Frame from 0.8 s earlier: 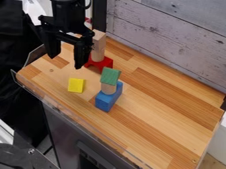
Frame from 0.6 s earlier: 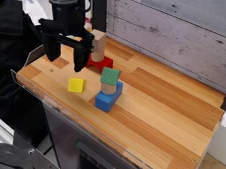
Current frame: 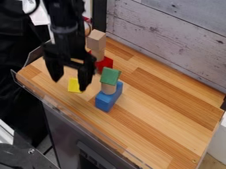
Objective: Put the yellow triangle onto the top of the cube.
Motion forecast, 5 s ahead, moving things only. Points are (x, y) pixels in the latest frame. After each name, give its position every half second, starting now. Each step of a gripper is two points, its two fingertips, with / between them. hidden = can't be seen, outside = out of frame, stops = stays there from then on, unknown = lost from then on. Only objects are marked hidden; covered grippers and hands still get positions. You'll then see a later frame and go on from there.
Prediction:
yellow triangular block: (76, 85) (76, 85) (76, 85) (76, 85) (73, 86) (70, 86) (55, 61) (49, 29) (57, 17) (71, 19) (85, 21)
black robot gripper: (57, 81)/(83, 90) (54, 90)/(81, 98) (58, 91)/(84, 99) (61, 92)/(86, 98) (61, 91)/(82, 95) (60, 90)/(79, 92) (46, 64)/(63, 68) (39, 32)/(55, 39) (46, 20)/(61, 27) (60, 21)/(75, 28) (75, 22)/(89, 29)

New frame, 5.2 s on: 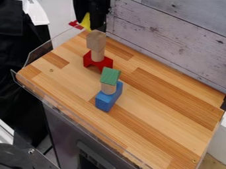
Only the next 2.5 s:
yellow triangular block: (90, 22) (90, 29) (92, 31) stops
black robot gripper: (80, 23)/(94, 29) (81, 29)/(94, 36) (79, 25)/(96, 34) (73, 23)/(94, 33) (52, 37)/(75, 49) (49, 49)/(72, 61)

